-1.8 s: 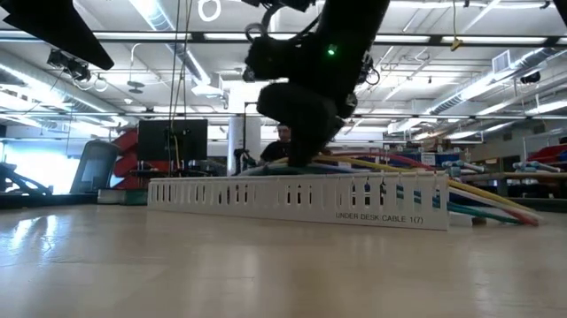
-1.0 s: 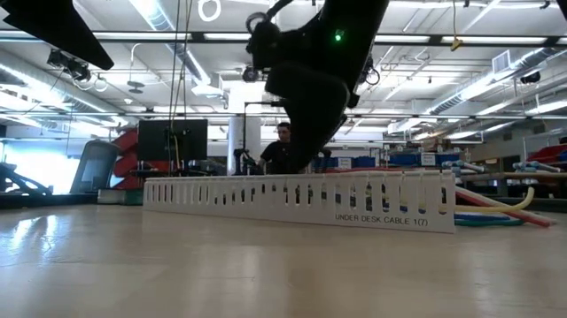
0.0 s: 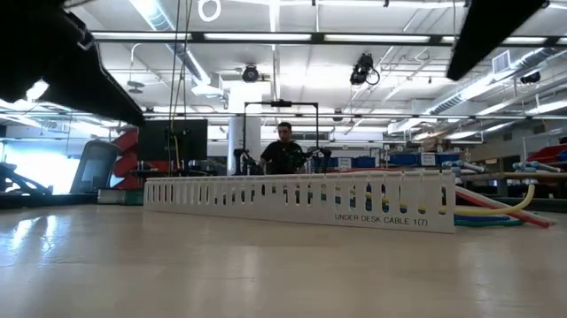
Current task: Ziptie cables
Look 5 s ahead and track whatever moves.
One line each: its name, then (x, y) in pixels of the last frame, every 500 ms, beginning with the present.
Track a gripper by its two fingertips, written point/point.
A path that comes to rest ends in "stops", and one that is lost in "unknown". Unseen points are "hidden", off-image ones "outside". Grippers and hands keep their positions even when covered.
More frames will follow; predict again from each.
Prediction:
white slotted cable duct: (307, 198) (307, 198) (307, 198) (307, 198) (309, 198) (311, 198) (314, 198) (320, 199) (335, 199) stops
bundle of multicolored cables: (381, 197) (381, 197) (381, 197) (381, 197) (387, 196) (392, 196) (400, 195) (414, 194) (427, 198) (430, 202) (430, 203)
robot's left gripper: (141, 115)/(143, 122) (236, 145)/(232, 151) (279, 88)/(277, 86) (270, 114)/(268, 114) (266, 119)/(265, 118) (266, 119)/(265, 118) (266, 118)/(266, 117) (266, 118)/(265, 117) (266, 119)/(265, 118) (258, 132)/(257, 130) (259, 130)/(259, 129)
robot's right gripper: (455, 80)/(458, 79) (553, 148)/(555, 145) (477, 157)/(480, 157) (457, 165)/(459, 171) (461, 174)/(458, 187) (485, 192)/(477, 208) (487, 167)/(478, 186) (517, 106)/(505, 135) outside (500, 166)/(494, 185) (529, 141)/(520, 167)

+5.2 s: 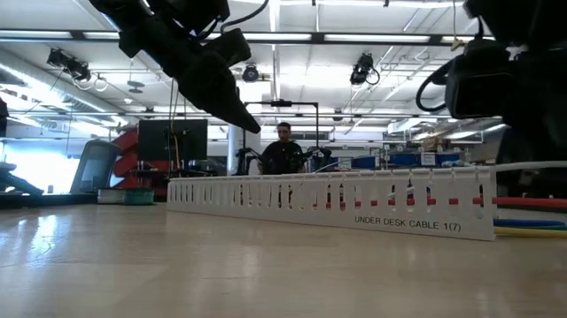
white slotted cable duct: (339, 199) (338, 199) (336, 199) (335, 199) (335, 199) (335, 199) (334, 199) (321, 193) (307, 191) (297, 194) (287, 197)
bundle of multicolored cables: (430, 203) (423, 206) (416, 208) (412, 209) (412, 209) (412, 209) (412, 209) (399, 201) (385, 198) (378, 202) (370, 207)
robot's left gripper: (259, 130)/(259, 129) (252, 135)/(253, 137) (246, 138)/(247, 142) (234, 152)/(226, 156) (233, 149)/(225, 151) (235, 147)/(226, 148) (240, 151)/(226, 151) (243, 154)/(226, 155) (246, 143)/(244, 143) (234, 159)/(234, 159) (224, 184)/(224, 184)
robot's right gripper: outside/(558, 172) outside (498, 162)/(493, 167) (388, 150)/(387, 154) (336, 163)/(337, 169) (349, 164)/(350, 172) (365, 178)/(365, 178) (366, 186)/(366, 186) (358, 183)/(358, 183) (348, 174)/(348, 174) (345, 171)/(345, 171)

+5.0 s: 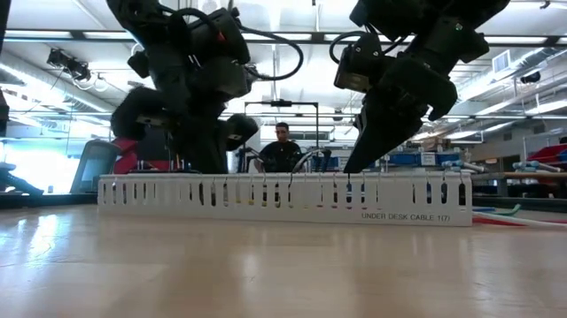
white slotted cable duct: (287, 197) (280, 198) (267, 198) (252, 197) (252, 197) (252, 196) (252, 194) (250, 192) (245, 191) (241, 190) (240, 190)
bundle of multicolored cables: (370, 207) (363, 207) (350, 206) (337, 205) (337, 205) (337, 204) (337, 202) stops
robot's left gripper: (224, 184)/(224, 184) (218, 193)/(218, 193) (190, 210)/(190, 210) (192, 203)/(192, 203) (193, 203)/(193, 203) (197, 202)/(197, 202) (195, 202)/(195, 202) (178, 207)/(178, 207) (204, 200)/(201, 200) (207, 196)/(195, 194) (230, 183)/(219, 183)
robot's right gripper: (345, 171)/(345, 171) (341, 168)/(341, 168) (360, 176)/(360, 176) (337, 161)/(337, 161) (337, 167)/(334, 168) (360, 182)/(357, 183) (369, 189)/(368, 189) stops

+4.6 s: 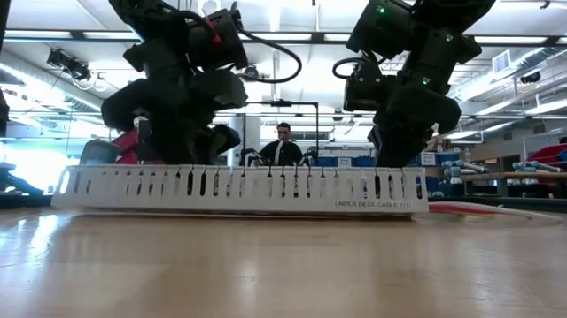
white slotted cable duct: (240, 190) (240, 190) (240, 191) (243, 193) (250, 196) stops
bundle of multicolored cables: (339, 200) (337, 200) (334, 200) (329, 201) (321, 202) (310, 200) (304, 199) (304, 199) (304, 199) (300, 199) (282, 201)
robot's left gripper: (212, 191)/(200, 189) (224, 186)/(213, 185) (214, 208)/(203, 210) (185, 215)/(185, 216) (174, 212)/(174, 212) (153, 198)/(153, 198) (128, 203)/(128, 203) (127, 200)/(127, 200) (186, 176)/(186, 176) (180, 199)/(180, 199) (148, 204)/(148, 204)

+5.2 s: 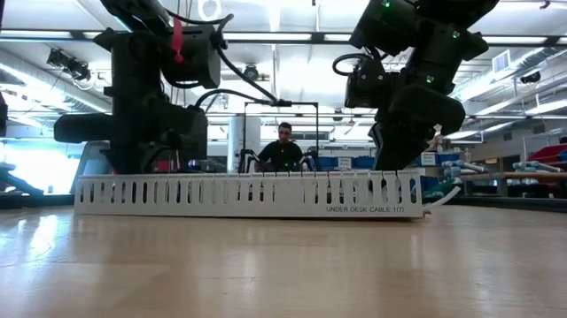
white slotted cable duct: (251, 195) (251, 195) (248, 194) (246, 194) (239, 197) (239, 197) (239, 197) (239, 197) (239, 197) (239, 197) (198, 196)
bundle of multicolored cables: (272, 201) (268, 201) (268, 201) (263, 202) (257, 204) (257, 204) (257, 204) (257, 204) (257, 204) (257, 204) (213, 204)
robot's left gripper: (137, 204)/(137, 204) (137, 204)/(135, 205) (146, 202)/(136, 203) (189, 143)/(182, 141) (199, 98)/(195, 95) (197, 99)/(194, 97) (167, 124)/(162, 122) (155, 163)/(152, 164) (144, 140)/(142, 140) (130, 178)/(130, 178) (79, 208)/(79, 208)
robot's right gripper: (374, 191)/(374, 191) (374, 191)/(374, 191) (374, 191)/(374, 191) (373, 190)/(373, 190) (364, 186)/(363, 186) (358, 150)/(356, 154) (397, 95)/(395, 101) (491, 70)/(491, 70) (468, 192)/(468, 192) (382, 209)/(382, 209) (354, 211)/(354, 211)

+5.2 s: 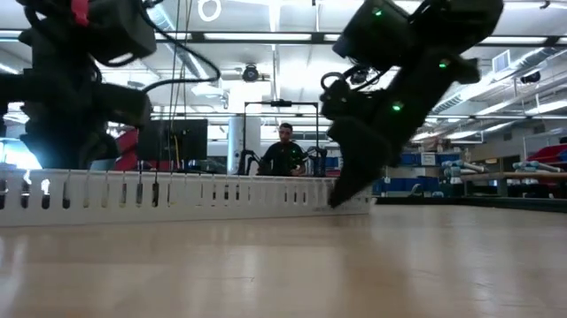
white slotted cable duct: (177, 196) (159, 199) (182, 198) (251, 200) (320, 201) (390, 203) (381, 201) stops
bundle of multicolored cables: (190, 204) (173, 207) (193, 208) (251, 208) (309, 209) (368, 210) stops
robot's left gripper: (72, 205)/(72, 205) (131, 177)/(131, 177) (202, 136)/(202, 136) (149, 170)/(149, 170) (199, 196)/(199, 196) (327, 202)/(327, 202) (349, 180)/(349, 180) (350, 133)/(350, 133) (280, 130)/(280, 130) (256, 148)/(256, 148) (219, 132)/(219, 132)
robot's right gripper: (329, 203)/(329, 203) (292, 178)/(292, 178) (299, 163)/(299, 163) (331, 198)/(331, 198) (299, 191)/(299, 191) (282, 200)/(282, 200) (323, 164)/(323, 164) (387, 156)/(387, 156) (413, 176)/(413, 176) (375, 165)/(375, 165) (301, 151)/(301, 151)

